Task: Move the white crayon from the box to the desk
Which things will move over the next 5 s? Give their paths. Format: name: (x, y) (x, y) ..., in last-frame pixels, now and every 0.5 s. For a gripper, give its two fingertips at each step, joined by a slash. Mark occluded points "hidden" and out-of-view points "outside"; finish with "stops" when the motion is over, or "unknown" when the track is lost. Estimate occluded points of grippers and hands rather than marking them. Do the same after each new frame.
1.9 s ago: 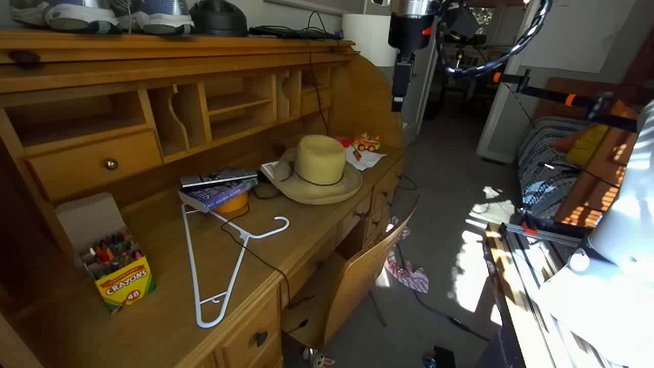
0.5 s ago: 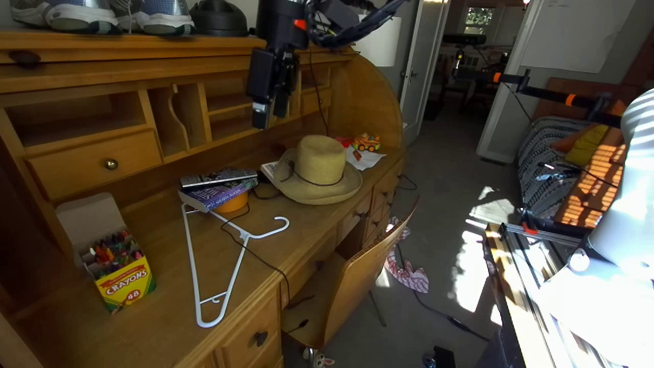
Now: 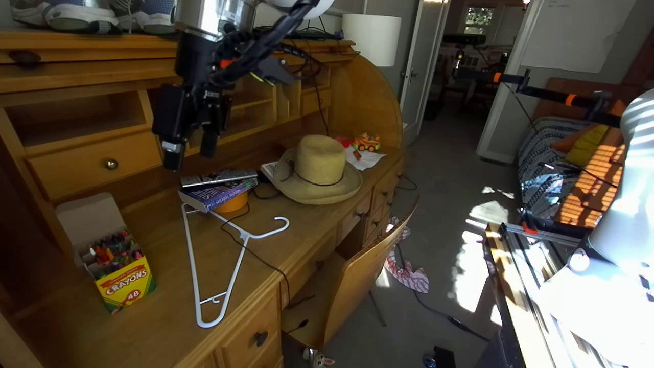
gripper: (208, 156)/(178, 168) (170, 188)/(135, 204) (167, 202)/(121, 216) (166, 201)/(120, 215) (156, 233)/(102, 252) (145, 237)/(101, 249) (134, 245)/(101, 254) (123, 251)/(100, 256) (122, 255)/(102, 259) (116, 258)/(107, 260) (118, 261)/(105, 265)

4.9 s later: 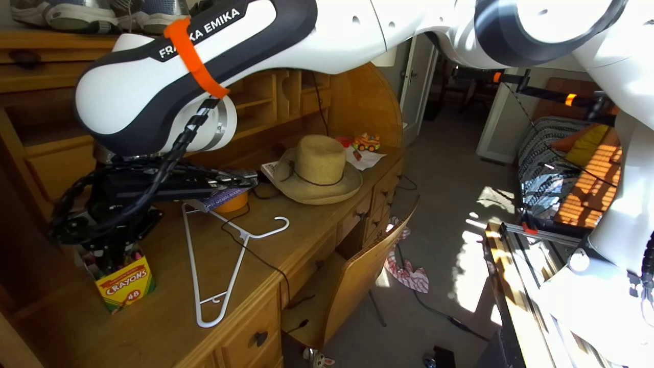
white crayon: hidden hidden (101, 272) (101, 241) (151, 202) (193, 200) (227, 213) (246, 213) (263, 203) (254, 216) (245, 229)
gripper: (118, 261)/(105, 265) (116, 262)/(112, 263) (105, 250)/(100, 252) (107, 220)/(102, 221) (155, 173)/(151, 174) (204, 186)/(201, 187) (230, 194)/(228, 195) (245, 194)/(243, 196) (257, 185)/(256, 187) (246, 208)/(245, 210) (240, 220)/(239, 222)

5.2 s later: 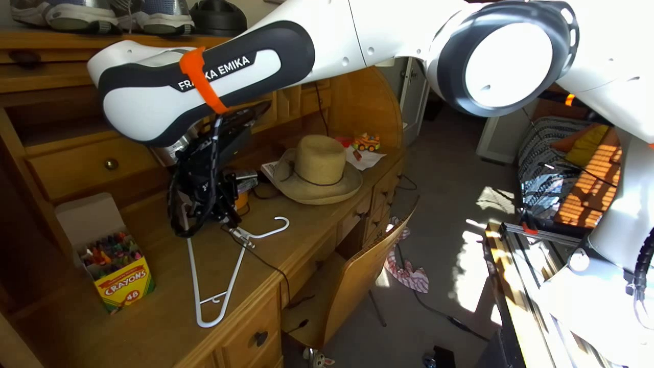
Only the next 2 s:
white crayon: (241, 234) (245, 226) (250, 221) stops
gripper: (239, 220)/(236, 224) (236, 210)/(222, 229) (205, 193)/(172, 221) (192, 175)/(145, 195) (219, 133)/(178, 147)

